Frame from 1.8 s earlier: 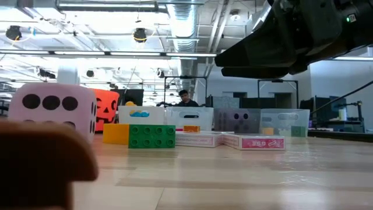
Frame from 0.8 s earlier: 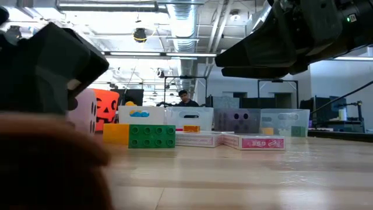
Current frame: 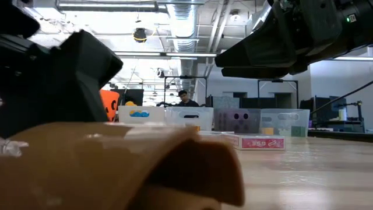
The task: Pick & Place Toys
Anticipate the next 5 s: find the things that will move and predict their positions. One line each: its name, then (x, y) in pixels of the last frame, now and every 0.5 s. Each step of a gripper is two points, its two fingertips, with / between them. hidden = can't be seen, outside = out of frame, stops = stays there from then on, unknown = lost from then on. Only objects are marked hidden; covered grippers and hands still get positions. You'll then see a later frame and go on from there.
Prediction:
round orange toy block: (102, 187) (169, 159) (210, 143) hidden hidden hidden hidden hidden hidden hidden hidden
robot's left gripper: (147, 192)/outside (172, 187)/outside (205, 183)/(205, 184) (217, 178)/(219, 182) (232, 121)/(236, 121) outside outside (180, 10)/outside (170, 36)/(170, 26) stops
robot's right gripper: (217, 64)/(223, 74) (217, 64)/(223, 74) (217, 64)/(223, 74) (224, 93)/(229, 96) (242, 62)/(240, 79) outside outside outside outside outside outside

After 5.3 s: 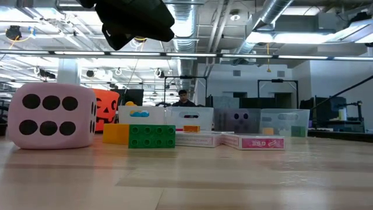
round orange toy block: hidden (343, 174) (342, 175) (341, 136) (350, 40) (336, 24) (306, 61) (286, 93) (284, 121) (283, 132) (283, 132)
robot's left gripper: (171, 35)/(171, 24) (171, 35)/(171, 24) (171, 35)/(171, 24) (170, 34)/(170, 23) (170, 34)/(170, 23) outside outside (166, 2)/outside (168, 8)/(170, 5) (181, 54)/(187, 52) (151, 77)/(161, 67)
robot's right gripper: outside outside/(313, 123) outside/(296, 185) outside outside/(347, 90) outside (284, 53)/(291, 51) (279, 89)/(288, 89) (259, 81)/(272, 88) (255, 56)/(255, 69) (246, 73)/(247, 82)

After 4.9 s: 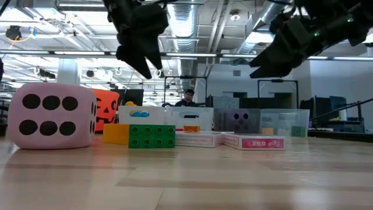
rounded yellow toy block: hidden hidden hidden hidden (165, 73) (150, 49) (145, 87) (142, 103) (139, 110) (136, 115) (136, 115)
robot's left gripper: (151, 78)/(161, 68) (150, 95)/(156, 92) (145, 121)/(146, 123) (143, 131)/(142, 134) (160, 90)/(162, 91) (145, 43)/(149, 43) (143, 59)/(153, 58) (171, 40)/(178, 19) (183, 15)/outside (197, 70)/(203, 58) (212, 50)/(220, 33)
robot's right gripper: (249, 67)/(250, 77) (243, 100)/(245, 104) (243, 106)/(245, 109) (242, 105)/(244, 108) (238, 100)/(241, 104) (235, 94)/(238, 100) (235, 93)/(238, 100) (235, 93)/(238, 100) (236, 92)/(238, 100) (236, 84)/(237, 95) (236, 83)/(236, 94)

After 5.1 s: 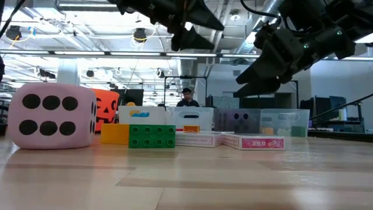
robot's left gripper: (215, 44)/(224, 26) (224, 19)/outside (225, 16)/outside (225, 16)/outside outside outside (207, 73)/(212, 64) (198, 120)/(199, 121) (189, 122)/(192, 127) (190, 126)/(191, 128) (192, 133)/(193, 134)
robot's right gripper: (236, 81)/(236, 95) (237, 79)/(236, 94) (235, 77)/(235, 91) (235, 85)/(238, 96) (232, 90)/(238, 98) (236, 91)/(237, 95) (236, 88)/(236, 93) stops

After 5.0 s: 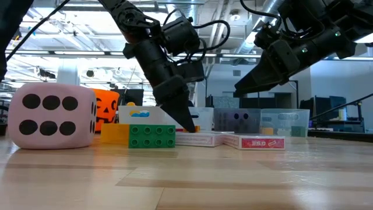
square orange toy brick: (191, 130) (195, 130) (210, 92) (188, 53) (177, 54) (187, 44) (204, 39) (215, 56) (221, 49) (227, 42) (229, 41)
white playing card box: (197, 139) (205, 138) stops
robot's left gripper: (192, 133)/(193, 134) (195, 131)/(195, 131) (210, 86)/(212, 85) (188, 44)/(191, 43) (171, 56)/(174, 57) (188, 44)/(188, 42) (204, 44)/(201, 48) (216, 50)/(216, 53) (224, 43)/(224, 44) (227, 36)/(228, 37) (229, 37)/(230, 37)
robot's right gripper: (235, 87)/(236, 93) (235, 88)/(236, 93) (235, 87)/(236, 93) (235, 88)/(236, 93) (235, 88)/(236, 93) (235, 87)/(235, 92) (235, 84)/(234, 89) (236, 75)/(236, 71) (230, 56)/(233, 52) (229, 49)/(232, 48) (228, 48)/(232, 47)

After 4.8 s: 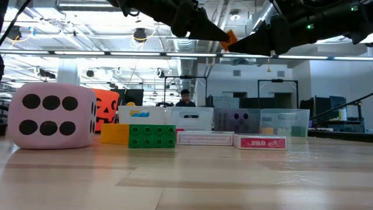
square orange toy brick: (228, 40) (231, 43) (232, 45) (232, 45) (232, 46) (232, 46) (234, 51) (251, 69) (267, 101) (274, 123) (279, 132)
robot's left gripper: (228, 36)/(228, 37) (231, 42)/(232, 43) (232, 40)/(233, 41) (232, 40)/(233, 41) (231, 41)/(232, 42) (231, 40)/(232, 41) (229, 31)/(232, 32) (203, 13)/(207, 8) (199, 24)/(202, 19) (198, 26)/(201, 21) (184, 46)/(191, 37)
robot's right gripper: (229, 49)/(232, 48) (228, 46)/(232, 46) (229, 47)/(231, 46) (230, 50)/(231, 49) (230, 50)/(231, 50) (230, 51)/(231, 51) (231, 53)/(232, 53) (248, 69)/(252, 68) (266, 90)/(271, 89) (253, 92)/(261, 93) (241, 70)/(240, 77)

